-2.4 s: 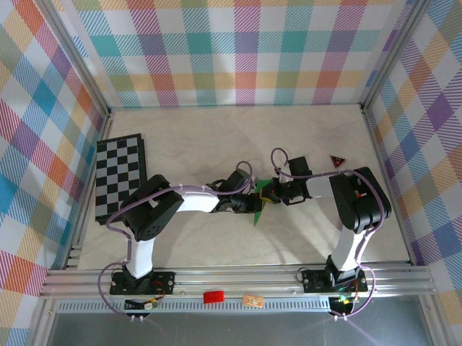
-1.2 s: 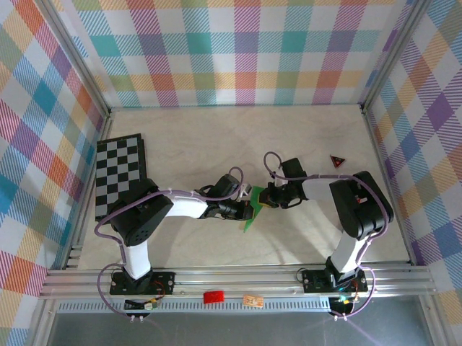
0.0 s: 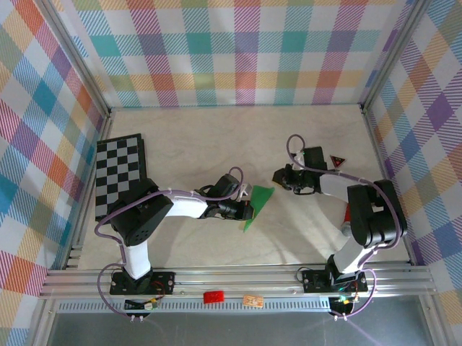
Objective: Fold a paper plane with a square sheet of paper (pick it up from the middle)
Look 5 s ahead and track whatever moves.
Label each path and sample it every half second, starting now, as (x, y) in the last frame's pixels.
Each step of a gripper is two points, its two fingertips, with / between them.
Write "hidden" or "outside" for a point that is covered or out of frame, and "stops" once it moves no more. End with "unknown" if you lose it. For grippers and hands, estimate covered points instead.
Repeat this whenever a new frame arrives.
robot's left gripper: (252, 216)/(252, 216) (251, 216)/(252, 216) (260, 210)/(260, 210) (255, 214)/(256, 214) (245, 222)/(246, 222) (263, 211)/(263, 211) (249, 225)/(250, 225) (239, 230)/(239, 231) (255, 212)/(256, 212) stops
robot's right gripper: (272, 180)/(273, 181) (262, 199)/(262, 199) (262, 199)/(263, 199) (262, 199)/(262, 199) (262, 199)/(262, 199) (262, 199)/(262, 199) (262, 199)/(262, 199) (261, 199)/(262, 199) (261, 198)/(261, 198) (263, 191)/(264, 191) (274, 186)/(274, 186)

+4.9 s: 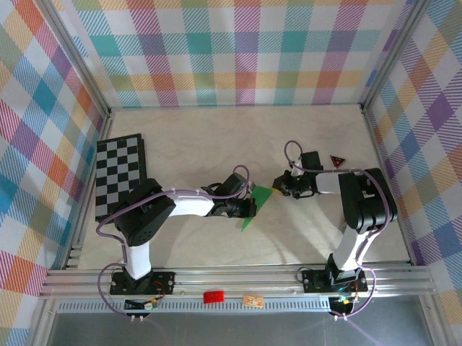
green folded paper: (256, 203) (255, 203) (254, 203) (254, 203) (253, 202) (252, 200) (247, 200) (243, 199) (241, 200) (242, 202) (243, 203)
robot's left gripper: (255, 213)/(255, 213) (254, 205)/(257, 205) (243, 192)/(247, 191) (244, 200)/(249, 198) (249, 199)/(253, 198) (249, 195)/(250, 195) (241, 187)/(241, 187) (240, 191)/(240, 191) (239, 194)/(240, 194) (236, 195)/(241, 195) (237, 200)/(245, 201)
robot's right gripper: (272, 188)/(272, 188) (273, 191)/(276, 194) (266, 197)/(270, 200) (263, 199)/(267, 202) (263, 202)/(266, 204) (263, 197)/(268, 201) (251, 194)/(258, 199) (246, 195)/(252, 200) (249, 199)/(252, 201) stops

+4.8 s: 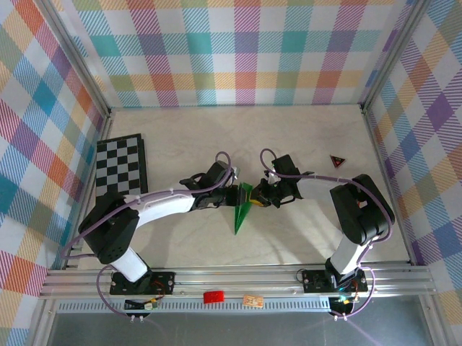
robot's left gripper: (237, 196)/(244, 197) (237, 204)/(244, 205) (236, 210)/(244, 212) (238, 209)/(245, 211) (238, 212)/(245, 214) (239, 212)/(246, 214) (239, 213)/(244, 214) (240, 213)/(244, 215) (241, 214)/(243, 215) (240, 210)/(240, 210) (235, 204)/(236, 204)
robot's right gripper: (250, 201)/(252, 201) (250, 201)/(252, 202) (250, 201)/(252, 202) (250, 201)/(252, 202) (250, 201)/(252, 202) (250, 201)/(252, 202) (250, 201)/(252, 202) (250, 201)/(252, 202) (250, 201)/(252, 202) (252, 195)/(258, 198) (269, 195)/(275, 199)

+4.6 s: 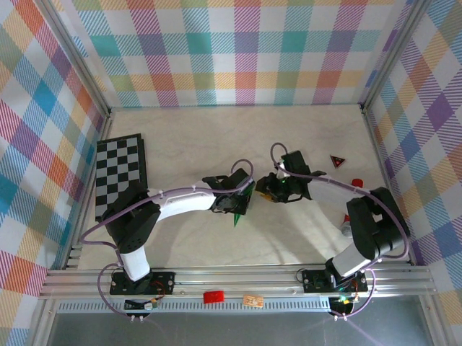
green folded paper: (243, 200) (238, 199) (235, 199) (234, 199) stops
robot's left gripper: (240, 206)/(240, 206) (234, 204)/(235, 204) (232, 204)/(234, 205) (230, 205)/(234, 206) (227, 207)/(233, 207) (227, 209)/(237, 210) (226, 208)/(237, 207) (220, 193)/(235, 193) (155, 176)/(179, 173) (136, 176)/(159, 173) (143, 171)/(165, 169)
robot's right gripper: (257, 191)/(263, 194) (269, 195)/(275, 200) (269, 195)/(275, 200) (269, 195)/(275, 199) (269, 194)/(275, 199) (271, 194)/(277, 199) (271, 191)/(277, 196) (278, 180)/(289, 186) (307, 169)/(329, 171) (310, 167)/(331, 166) (305, 168)/(329, 167)

